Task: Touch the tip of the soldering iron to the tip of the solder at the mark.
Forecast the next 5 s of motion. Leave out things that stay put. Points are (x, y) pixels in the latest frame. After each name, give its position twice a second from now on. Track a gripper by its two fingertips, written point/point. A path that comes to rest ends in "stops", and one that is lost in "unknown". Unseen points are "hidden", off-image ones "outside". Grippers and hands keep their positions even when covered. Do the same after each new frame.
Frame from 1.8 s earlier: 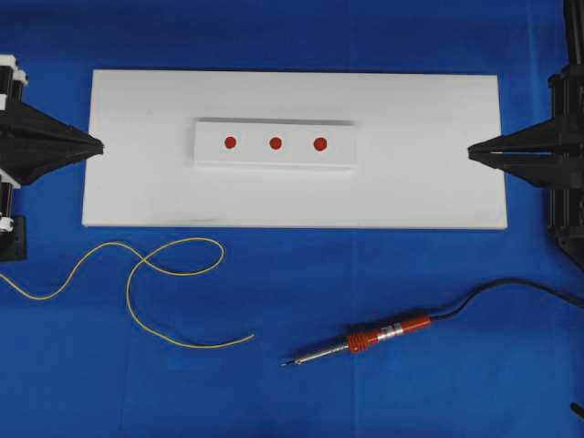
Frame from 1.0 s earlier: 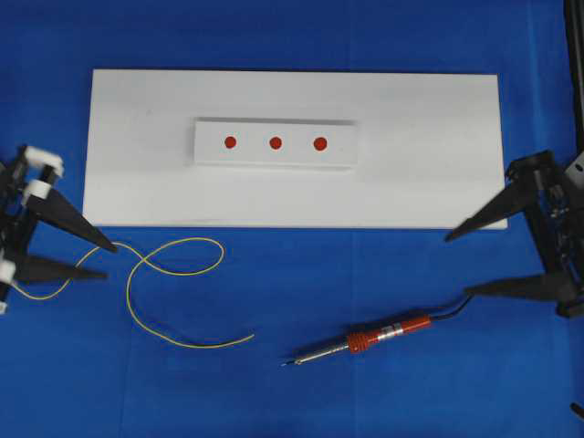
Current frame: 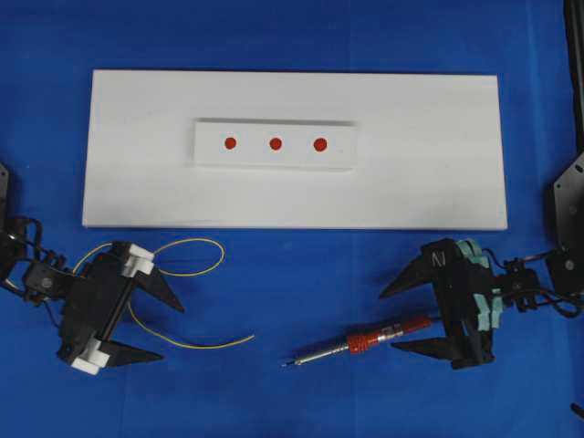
yellow solder wire: (133, 276) (133, 276) (135, 276) (135, 275) (134, 264) (133, 253) (137, 230) (139, 221) (137, 218) stops
red-handled soldering iron: (365, 339) (365, 339) (360, 320) (369, 328) (371, 294) (373, 260) (366, 190) (364, 162) (362, 161) (361, 160) (346, 158)
robot's left gripper: (182, 310)/(154, 364) (185, 317)/(165, 359) (183, 343)/(180, 348) (181, 343)/(178, 348) (159, 321)/(156, 327) (164, 273)/(163, 279) (186, 194)/(186, 199) (188, 179)/(188, 184) (185, 173)/(185, 178) stops
robot's right gripper: (398, 351)/(386, 292) (386, 351)/(378, 304) (381, 330)/(379, 323) (382, 332)/(381, 325) (397, 326)/(396, 317) (387, 269)/(387, 261) (374, 180)/(376, 173) (376, 172)/(378, 165) (374, 171)/(376, 163) (373, 170)/(375, 163) (358, 168)/(359, 161)

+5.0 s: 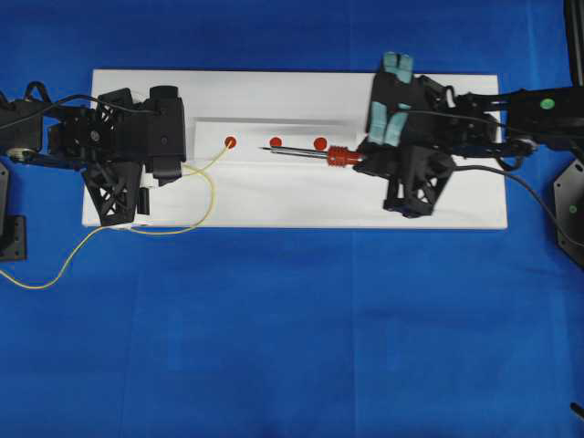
yellow solder wire: (135, 217) (135, 217) (135, 217) (135, 217) (135, 217) (135, 217) (135, 217) (135, 217) (125, 214) (113, 212) (113, 212)
red-handled soldering iron: (346, 158) (317, 144) (311, 146) (311, 146) (310, 146) (309, 146) (309, 146) (309, 146) (309, 146) (309, 146) (336, 145)
robot's left gripper: (183, 175)/(183, 180) (182, 175)/(182, 180) (182, 175)/(182, 180) (182, 175)/(182, 180) (182, 175)/(182, 180) (182, 175)/(182, 180) (182, 175)/(182, 180) (182, 175)/(182, 180) (163, 169)/(163, 174) (137, 166)/(137, 172) (138, 168)/(138, 173)
robot's right gripper: (356, 167)/(358, 160) (324, 154)/(326, 147) (320, 155)/(322, 148) (320, 156)/(322, 149) (320, 156)/(322, 149) (318, 155)/(320, 149) (318, 156)/(320, 149) (318, 156)/(320, 149) (318, 156)/(320, 149) (318, 156)/(320, 149) (347, 152)/(349, 145)

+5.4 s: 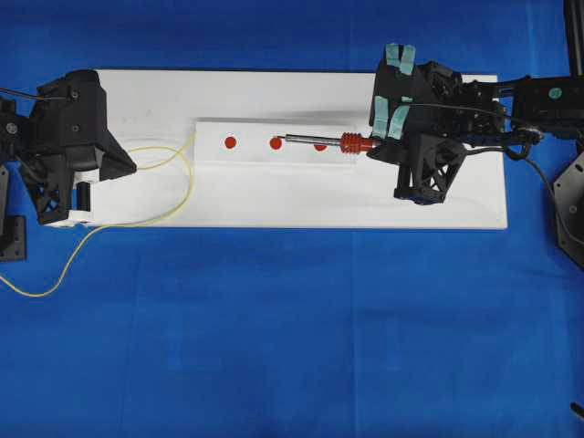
yellow solder wire: (113, 212) (120, 212) (127, 213) stops
robot's left gripper: (138, 167)/(138, 173) (174, 172)/(174, 177) (223, 181)/(223, 186) (227, 174)/(227, 179) (227, 181)/(227, 186) stops

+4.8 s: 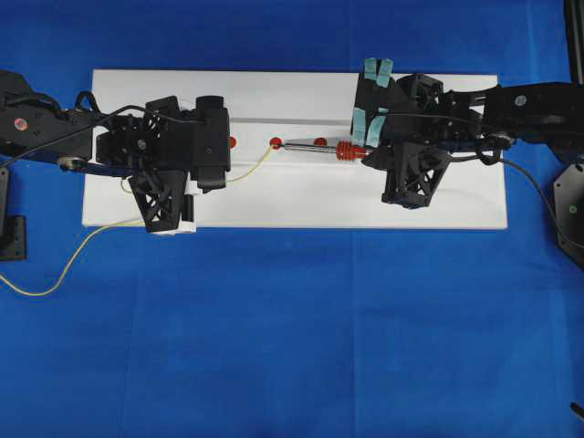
yellow solder wire: (130, 215) (130, 215) (128, 206) (128, 206) (129, 206) (136, 207) (152, 210) stops
red-handled soldering iron: (354, 151) (354, 151) (354, 151) (367, 147) (406, 145) (416, 143) (415, 145) (411, 147) (399, 151) stops
robot's left gripper: (227, 181)/(227, 186) (227, 181)/(227, 186) (194, 165)/(194, 171) (192, 165)/(192, 170) (192, 165)/(192, 170) (230, 175)/(230, 180) (271, 184)/(271, 189) (273, 184)/(273, 189) (273, 179)/(273, 185) stops
robot's right gripper: (365, 161)/(366, 154) (365, 161)/(366, 154) (365, 161)/(366, 154) (378, 155)/(380, 147) (421, 156)/(423, 149) (427, 154)/(429, 147) (426, 155)/(428, 148) (423, 158)/(425, 151) (409, 162)/(411, 155) stops

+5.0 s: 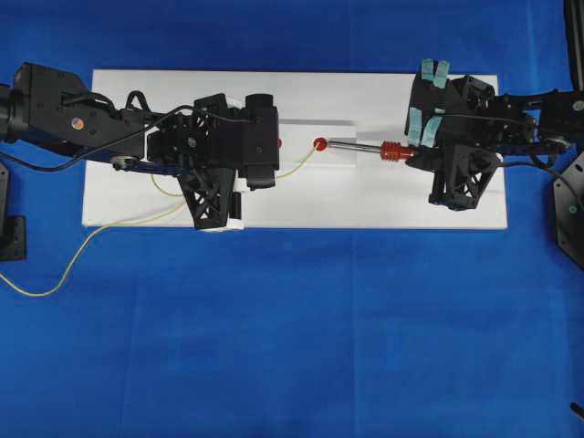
yellow solder wire: (153, 209) (153, 209) (153, 209) (153, 209) (153, 209) (153, 209) (140, 206) (132, 204) (131, 213) (131, 226) (130, 268)
red-handled soldering iron: (397, 151) (397, 151) (397, 151) (397, 151) (397, 151) (397, 151) (397, 151) (405, 145) (415, 163) (419, 197) (385, 286)
robot's left gripper: (274, 179)/(274, 184) (274, 179)/(274, 184) (274, 179)/(274, 184) (274, 179)/(274, 184) (274, 178)/(274, 183) (274, 178)/(274, 184) (234, 166)/(234, 171) (206, 164)/(206, 169) (189, 161)/(189, 167) (183, 212)/(182, 218) (160, 333)/(158, 338)
robot's right gripper: (410, 162)/(412, 155) (410, 162)/(412, 155) (410, 162)/(412, 155) (410, 162)/(412, 155) (410, 162)/(412, 156) (410, 162)/(412, 155) (410, 162)/(411, 155) (410, 157)/(412, 150) (450, 150)/(452, 142) (435, 199)/(435, 191) (396, 302)/(394, 294)

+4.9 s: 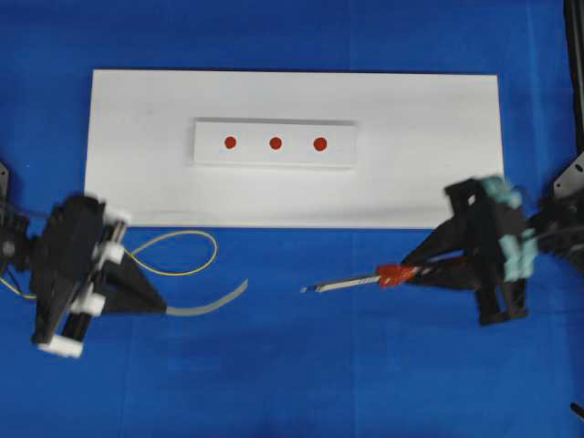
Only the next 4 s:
red-handled soldering iron: (394, 275) (361, 318) (353, 328) (355, 328) stops
robot's left gripper: (163, 307)/(161, 313) (171, 344)/(169, 349) (180, 325)/(166, 359) (172, 271)/(151, 329) (114, 154)/(102, 221) (75, 133)/(70, 196) (76, 138)/(71, 199) stops
robot's right gripper: (410, 282)/(409, 273) (374, 324)/(373, 316) (366, 337)/(364, 324) (381, 327)/(371, 269) (449, 200)/(448, 135) (473, 180)/(478, 123) (470, 178)/(476, 127) stops

